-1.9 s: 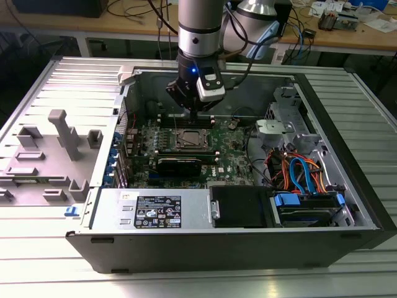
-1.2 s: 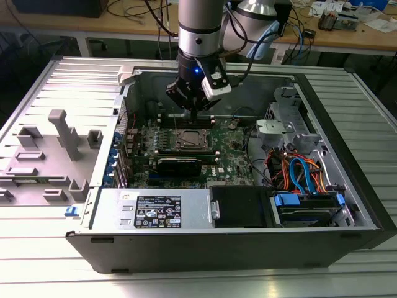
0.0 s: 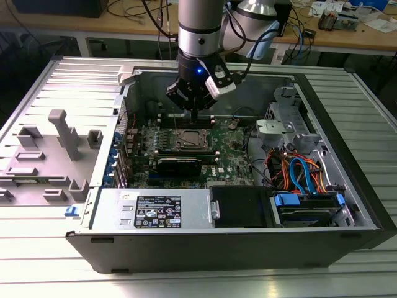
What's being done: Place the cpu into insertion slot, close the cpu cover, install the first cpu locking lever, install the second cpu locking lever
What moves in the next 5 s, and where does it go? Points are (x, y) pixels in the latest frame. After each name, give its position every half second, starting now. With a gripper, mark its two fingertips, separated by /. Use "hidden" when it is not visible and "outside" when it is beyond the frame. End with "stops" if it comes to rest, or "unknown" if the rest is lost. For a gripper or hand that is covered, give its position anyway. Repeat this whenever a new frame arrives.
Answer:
gripper: (194, 120)/(194, 120) (194, 120)/(194, 120) (194, 120)/(194, 120) (191, 120)/(191, 120) (183, 120)/(183, 120) (175, 120)/(175, 120) (169, 120)/(169, 120) (168, 115)/(168, 115) (170, 115)/(169, 115) (172, 115)/(172, 115) (177, 115)/(177, 115)

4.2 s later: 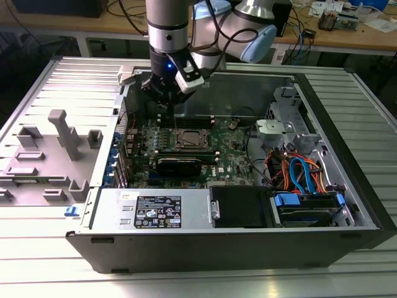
metal cpu locking lever: (176, 122) (178, 123) (181, 123) (184, 123) (186, 123) stops
gripper: (170, 115)/(170, 115) (174, 115)/(174, 115) (178, 115)/(178, 115) (181, 116)/(181, 116) (182, 117)/(182, 117) (183, 117)/(182, 117) (183, 117)/(183, 117) (185, 118)/(184, 118) (186, 119)/(185, 119) stops

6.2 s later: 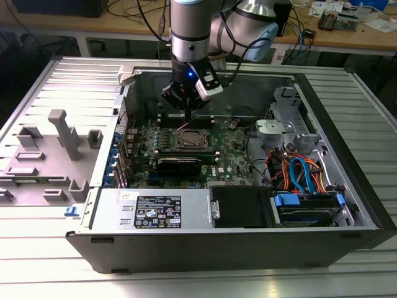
gripper: (188, 120)/(188, 120) (188, 120)/(188, 120) (189, 120)/(188, 120) (190, 120)/(190, 120) (192, 120)/(192, 120) (193, 121)/(193, 121) (194, 122)/(194, 122) (195, 123)/(195, 123) stops

